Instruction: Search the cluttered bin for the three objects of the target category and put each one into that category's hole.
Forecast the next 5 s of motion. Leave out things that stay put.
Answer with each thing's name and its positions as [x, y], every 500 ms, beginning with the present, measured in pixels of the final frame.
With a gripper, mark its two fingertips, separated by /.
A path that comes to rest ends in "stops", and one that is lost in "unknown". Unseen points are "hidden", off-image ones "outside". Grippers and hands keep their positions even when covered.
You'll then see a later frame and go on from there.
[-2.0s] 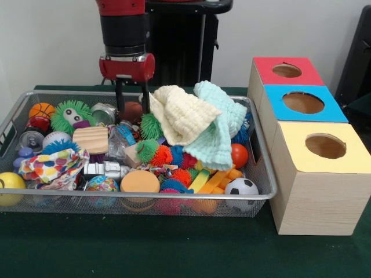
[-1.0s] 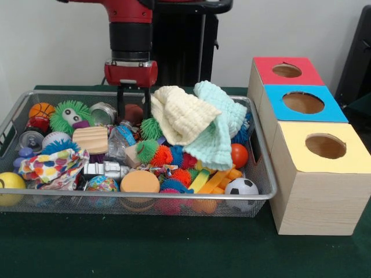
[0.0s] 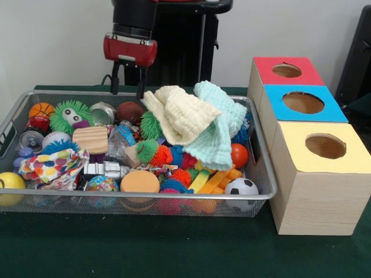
brown toy football: [130, 114] [130, 114] [131, 115] [132, 116] [137, 116] [132, 114] stops
pale yellow cloth: [182, 115] [182, 115] [182, 115] [184, 115] [186, 116] [190, 115] stops
gripper: [134, 98]/[115, 95] [133, 101]/[115, 98] [139, 109]/[122, 107] [141, 113]/[124, 112] [143, 113]/[143, 113] [157, 113]/[157, 113] [145, 113]/[145, 113] [158, 119]/[140, 117] [155, 122]/[137, 119] [148, 126]/[129, 124] [140, 137]/[121, 134]

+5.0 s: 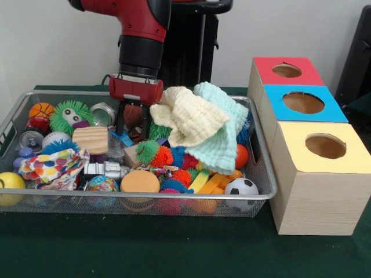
crushed clear plastic bottle: [119, 145] [118, 149] [117, 130] [117, 132] [109, 129] [114, 129] [123, 130] [136, 126] [149, 110] [155, 98] [156, 89]
brown toy football: [131, 115] [129, 117] [129, 115] [126, 118] [121, 120] [124, 122] [130, 122] stops
pale yellow cloth: [190, 116] [189, 116] [188, 116] [188, 116] [187, 116] [189, 116] [195, 116] [204, 116] [209, 115] [209, 116] [205, 118]
green spiky ball: [159, 128] [158, 127] [157, 127] [156, 127] [155, 127] [158, 127] [163, 127] [174, 125] [178, 125] [173, 126] [164, 124]
striped wooden block: [90, 140] [91, 141] [87, 135] [88, 140] [83, 143] [87, 145] [91, 147] [96, 149] stops
gripper: [139, 137]/[120, 134] [133, 141]/[115, 138] [133, 132]/[116, 126] [131, 137]/[114, 131] [127, 142]/[111, 139] [132, 144]/[120, 144] [145, 143]/[136, 143] [156, 136]/[146, 136] [172, 116]/[162, 116] [173, 110]/[162, 111] [175, 102]/[163, 102]

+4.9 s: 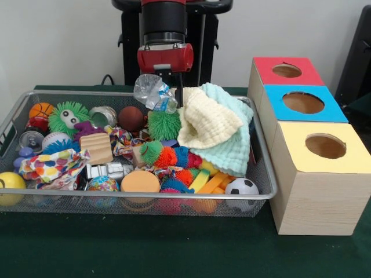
crushed clear plastic bottle: [155, 94] [156, 80] [136, 82] [108, 94] [103, 108] [95, 120] [85, 128] [86, 142] [78, 142] [83, 139] [85, 140]
polka dot cloth: [54, 169] [54, 169] [54, 169] [54, 169] [54, 169] [54, 168] [54, 167] [57, 159] [56, 163] stops
gripper: [173, 106]/[162, 107] [173, 94]/[161, 94] [152, 101]/[140, 101] [126, 115]/[113, 114] [125, 122]/[113, 121] [111, 131]/[100, 130] [98, 143]/[87, 142] [94, 146]/[74, 143] [88, 146]/[69, 143] [92, 121]/[73, 118] [109, 111]/[89, 110]

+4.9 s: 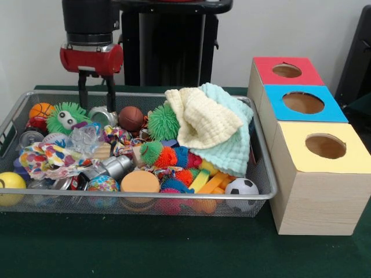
gripper: [108, 112]/[88, 110] [123, 109]/[103, 108] [149, 110]/[130, 110] [170, 111]/[150, 112] [167, 114]/[149, 114] [158, 104]/[139, 101] [138, 94]/[120, 89] [123, 97]/[105, 92] [116, 102]/[99, 97] [128, 112]/[111, 108] [125, 113]/[109, 109]

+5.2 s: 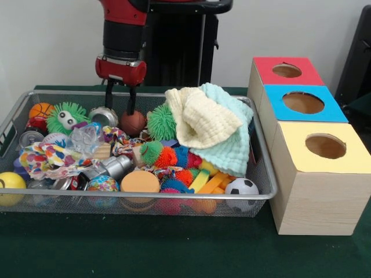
brown toy football: [133, 123] [136, 122] [145, 120] [154, 121] [155, 120] [150, 116] stops
green spiky ball: [163, 122] [163, 122] [166, 123] [170, 126] [172, 128] [170, 129] stops
gripper: [125, 114]/[109, 110] [132, 113]/[116, 111] [151, 112]/[136, 111] [164, 115]/[148, 114] [167, 117]/[152, 116] [168, 116]/[167, 116] [174, 113]/[174, 113] [167, 93]/[167, 93] [162, 88]/[160, 88] [171, 93]/[153, 91] [173, 98]/[155, 96]

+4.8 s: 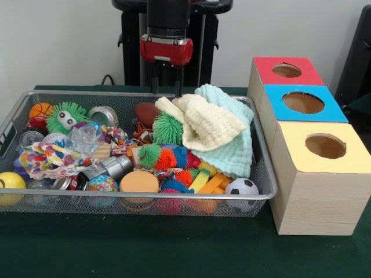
gripper: [172, 95]/[155, 93] [170, 105]/[153, 103] [165, 110]/[147, 108] [146, 111]/[127, 108] [138, 117]/[120, 113] [149, 124]/[132, 121] [156, 130]/[140, 128] [162, 134]/[145, 132] [162, 129]/[144, 126] [158, 125]/[140, 121] [154, 128]/[136, 125]

